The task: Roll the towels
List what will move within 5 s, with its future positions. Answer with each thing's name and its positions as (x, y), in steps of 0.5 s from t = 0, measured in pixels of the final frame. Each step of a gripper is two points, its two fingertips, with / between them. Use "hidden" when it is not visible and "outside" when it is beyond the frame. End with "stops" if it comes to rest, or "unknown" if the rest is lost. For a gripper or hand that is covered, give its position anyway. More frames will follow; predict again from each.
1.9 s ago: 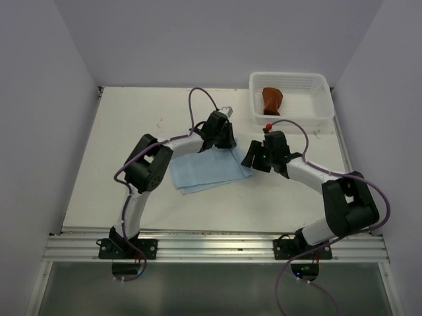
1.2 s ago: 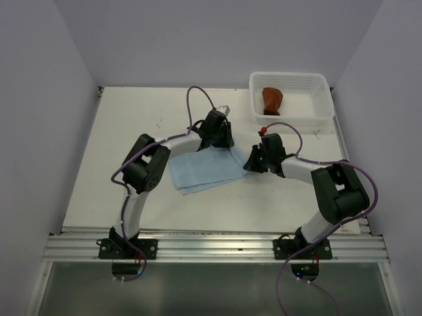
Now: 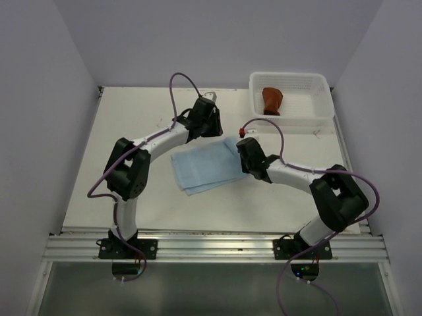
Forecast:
robot's left gripper: (215, 133)/(222, 132) (215, 132)/(222, 132) (220, 136)/(229, 136) (228, 136)/(236, 136) (228, 144)/(237, 143) (231, 144)/(231, 144) (228, 147)/(228, 147) stops
robot's right gripper: (248, 164)/(248, 164) (244, 165)/(244, 165) (243, 165)/(243, 165) (243, 166)/(243, 166) (243, 166)/(243, 166) (242, 166)/(242, 166) (231, 169)/(238, 166) (240, 161)/(246, 161) (240, 158)/(245, 160) (238, 164)/(241, 165) (238, 164)/(238, 164)

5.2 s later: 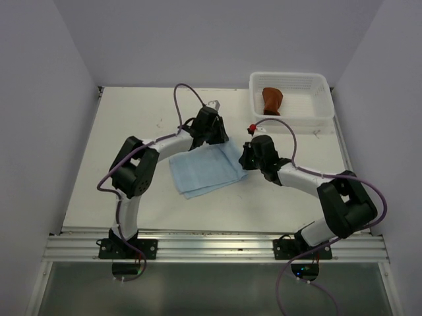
robot's left gripper: (223, 140)/(228, 139) (219, 139)/(225, 138) (214, 134)/(219, 133) (219, 138)/(224, 137) (226, 138)/(231, 137) (223, 148)/(227, 147) (221, 149)/(226, 148) (219, 148)/(223, 148) (218, 149)/(222, 148) (215, 149)/(220, 148) (215, 147)/(219, 146)
robot's right gripper: (241, 160)/(241, 160) (242, 159)/(242, 159) (231, 165)/(231, 165) (230, 165)/(230, 165) (230, 165)/(230, 165) (229, 165)/(229, 165) (229, 164)/(234, 161) (238, 156)/(246, 156) (229, 164)/(236, 167) (229, 168)/(230, 168) (237, 164)/(237, 164)

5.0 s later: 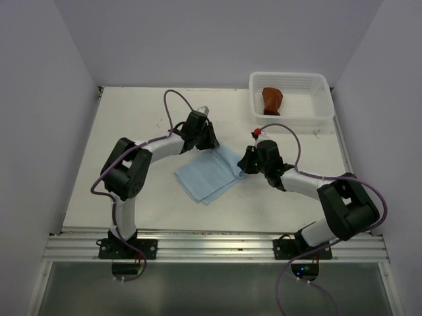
robot's left gripper: (214, 146)/(218, 145) (214, 140)/(219, 139) (214, 143)/(219, 142) (213, 154)/(219, 153) (208, 159)/(213, 159) (207, 160)/(212, 159) (207, 160)/(212, 160) (206, 161)/(211, 160) (205, 162)/(210, 161) (204, 155)/(209, 154) (205, 152)/(210, 151)
robot's right gripper: (239, 164)/(239, 164) (235, 168)/(235, 168) (229, 173)/(229, 173) (226, 174)/(226, 174) (224, 174)/(224, 174) (219, 169)/(225, 166) (226, 168)/(236, 166) (224, 175)/(235, 175) (225, 177)/(225, 177) (235, 173)/(235, 173) (229, 177)/(229, 177)

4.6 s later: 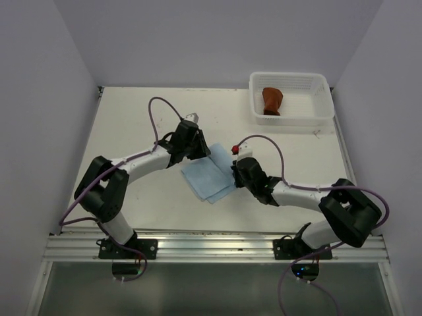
light blue towel: (211, 174) (207, 176) (204, 177) (204, 177) (204, 177) (204, 176) (203, 176) (206, 174) (202, 177) stops
robot's left gripper: (204, 153)/(209, 152) (205, 152)/(210, 151) (207, 152)/(212, 151) (203, 162)/(208, 161) (202, 162)/(207, 161) (202, 162)/(207, 161) (200, 164)/(205, 163) (201, 160)/(206, 159) (201, 153)/(206, 152) (200, 159)/(205, 158) (195, 168)/(200, 167)
robot's right gripper: (234, 174)/(235, 174) (225, 179)/(226, 179) (217, 183)/(217, 182) (215, 185)/(218, 182) (219, 171)/(228, 168) (215, 177)/(227, 176) (217, 180)/(219, 180) (223, 177)/(224, 177) (217, 182)/(218, 181) (213, 182)/(214, 181) (208, 186)/(213, 182)

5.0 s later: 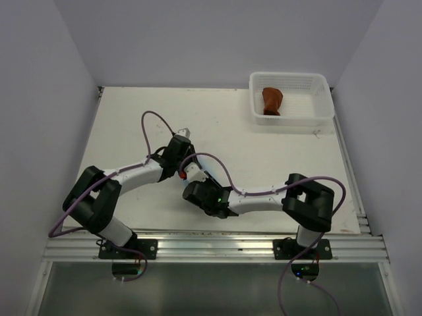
robot's left gripper: (195, 168)/(200, 167) (194, 170)/(199, 169) (193, 171)/(198, 170) (193, 169)/(198, 168) (196, 159)/(201, 158) (198, 160)/(203, 159) (195, 168)/(200, 167) (195, 169)/(200, 167) (193, 169)/(198, 168) (191, 171)/(196, 170) (189, 169)/(194, 167)
robot's right gripper: (208, 186)/(213, 181) (210, 173)/(220, 170) (204, 186)/(215, 184) (210, 186)/(212, 185) (217, 182)/(219, 181) (212, 184)/(214, 182) (209, 186)/(214, 181) (201, 188)/(211, 180) (207, 177)/(217, 173) (206, 184)/(213, 181) (206, 186)/(209, 184)

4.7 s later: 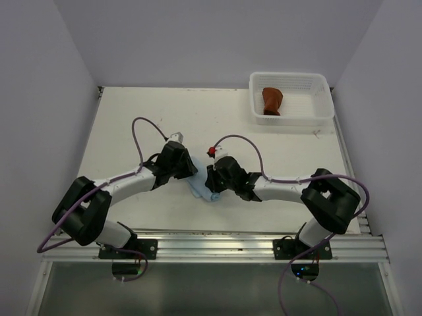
light blue towel: (202, 179) (201, 181) (200, 183) (201, 186) (201, 186) (201, 186) (201, 186) (204, 179) (227, 138) (247, 125) (268, 111)
robot's left gripper: (191, 171)/(196, 170) (188, 164)/(193, 162) (188, 166)/(193, 165) (186, 172)/(191, 170) (185, 172)/(190, 171) (184, 173)/(189, 172) (184, 173)/(189, 172) (172, 149)/(177, 147) (160, 134)/(165, 132) (156, 134)/(162, 132) (157, 139)/(163, 137)
robot's right gripper: (207, 184)/(209, 183) (210, 185)/(213, 183) (206, 190)/(209, 188) (200, 195)/(210, 185) (194, 189)/(212, 176) (195, 195)/(212, 183) (196, 192)/(210, 182) (204, 189)/(209, 186) (234, 128)/(240, 127) (271, 93)/(277, 94) (288, 92)/(293, 94)

